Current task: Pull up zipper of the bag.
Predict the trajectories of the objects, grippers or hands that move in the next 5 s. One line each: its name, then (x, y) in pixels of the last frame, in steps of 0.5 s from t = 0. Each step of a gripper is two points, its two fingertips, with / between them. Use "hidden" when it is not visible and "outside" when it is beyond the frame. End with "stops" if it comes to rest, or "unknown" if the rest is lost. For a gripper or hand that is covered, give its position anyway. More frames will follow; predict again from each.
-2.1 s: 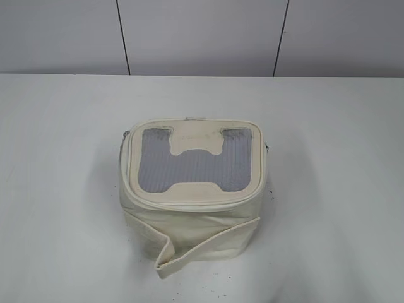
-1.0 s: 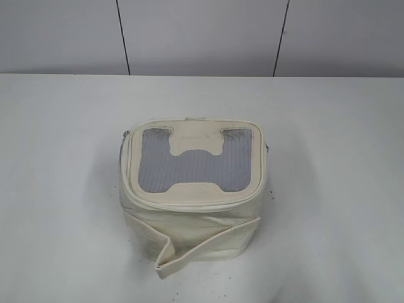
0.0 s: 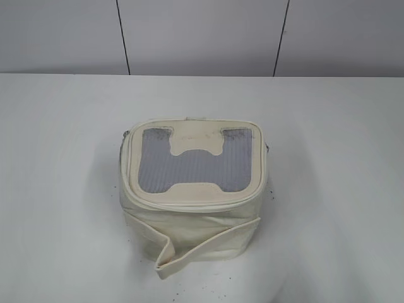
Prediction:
robot's left gripper: outside outside outside (23, 105)/(36, 103) (60, 131)/(74, 130) (62, 132)/(77, 130) (65, 126)/(82, 123) (68, 132)/(85, 129) (81, 134)/(98, 134) (84, 137)/(102, 140) (92, 128)/(101, 149)
robot's right gripper: outside outside (392, 62)/outside (254, 51)/(271, 33) (170, 101)/(182, 86) (150, 122)/(161, 107) (165, 126)/(175, 115) (163, 125)/(172, 114) (163, 130)/(168, 124) (165, 129)/(166, 128) (165, 129)/(166, 128)

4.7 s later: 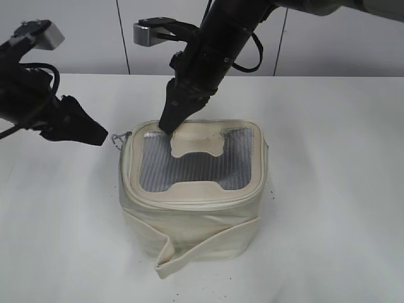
cream bag with mesh lid: (193, 189) (193, 189) (193, 189) (193, 190) (192, 190) (191, 190) (189, 187) (190, 187) (190, 186) (190, 183) (193, 181)
metal ring zipper pull: (119, 140) (119, 140) (119, 140) (118, 141) (117, 142) (116, 143) (108, 150) (109, 168) (109, 180) (137, 211) hidden
metal ring zipper pull: (267, 147) (267, 147) (267, 147) (266, 147) (266, 147) (265, 146) hidden hidden hidden (258, 133) hidden
robot's left gripper: (86, 130)/(102, 139) (102, 124)/(109, 150) (115, 116)/(118, 146) (117, 126)/(118, 146) (122, 152)/(122, 152) (111, 156)/(111, 156) (103, 166)/(103, 166) (101, 175)/(101, 175) (99, 199)/(99, 199) (121, 246)/(121, 246) (190, 221)/(190, 221)
robot's right gripper: (165, 129)/(166, 128) (165, 129)/(166, 128) (165, 129)/(166, 128) (166, 129)/(166, 129) (166, 130)/(167, 129) (165, 130)/(166, 129) (159, 126)/(160, 125) (161, 126)/(162, 125) (160, 124)/(161, 124) (161, 119)/(162, 118) (163, 118)/(164, 117)

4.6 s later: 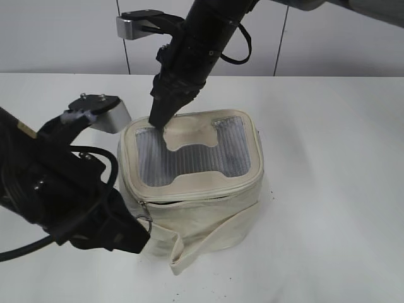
cream bag with mesh lid: (190, 182) (194, 180) (198, 178) (201, 177) (200, 177) (199, 177) (199, 177) (199, 177) (199, 177) (199, 180) (199, 182)
metal ring zipper pull: (144, 219) hidden hidden hidden (186, 215) (185, 215) (184, 215) (184, 215) (184, 215) (184, 218) (181, 225)
metal ring zipper pull: (258, 133) hidden hidden hidden (265, 129) (265, 129) (265, 129) (265, 129) (265, 129) hidden hidden
robot's left gripper: (133, 248)/(133, 248) (200, 207)/(200, 207) (238, 220)/(238, 220) (245, 210)/(245, 210) (240, 205)/(265, 211) (173, 114)/(200, 115) (140, 79)/(165, 80) (196, 79)/(220, 85) (216, 102)/(236, 109) (222, 121)/(229, 123) (225, 128)/(227, 129)
robot's right gripper: (161, 118)/(162, 117) (165, 117)/(165, 116) (167, 115)/(167, 115) (167, 116)/(168, 115) (167, 115)/(169, 114) (163, 112)/(178, 103) (209, 67)/(225, 63) (272, 62)/(290, 60) (306, 113)/(323, 113) (300, 160)/(314, 159) (286, 170)/(299, 162)

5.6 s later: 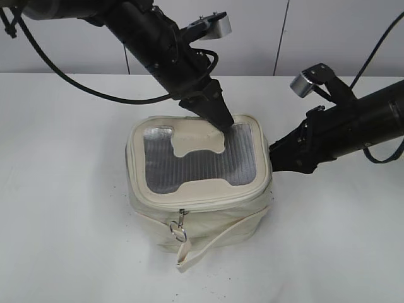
metal ring zipper pull: hidden hidden hidden (270, 186) (229, 223) (205, 228) (189, 228) hidden (204, 229) stops
robot's left gripper: (227, 129)/(228, 130) (227, 129)/(228, 130) (229, 129)/(230, 130) (230, 128)/(231, 129) (231, 128)/(232, 129) (231, 129)/(233, 129) (232, 129)/(233, 129) (232, 128)/(234, 128) (233, 126)/(238, 127) (233, 124)/(243, 126) (209, 75)/(222, 83)
robot's right gripper: (264, 164)/(274, 153) (259, 158)/(259, 158) (284, 166)/(284, 166) (295, 195)/(295, 195) (253, 237)/(253, 237) (209, 236)/(209, 235) (192, 240)/(192, 240) (191, 251)/(198, 241) (222, 183)/(249, 152) (242, 163)/(269, 134) (248, 136)/(281, 116)

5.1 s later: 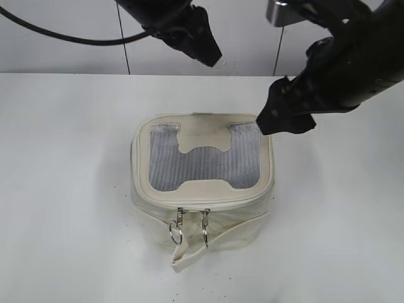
robot's left gripper: (203, 54)/(216, 62) (125, 3)/(144, 15) outside outside outside stops
robot's right gripper: (263, 128)/(297, 111) (314, 121)/(353, 112) (379, 122)/outside outside outside outside stops

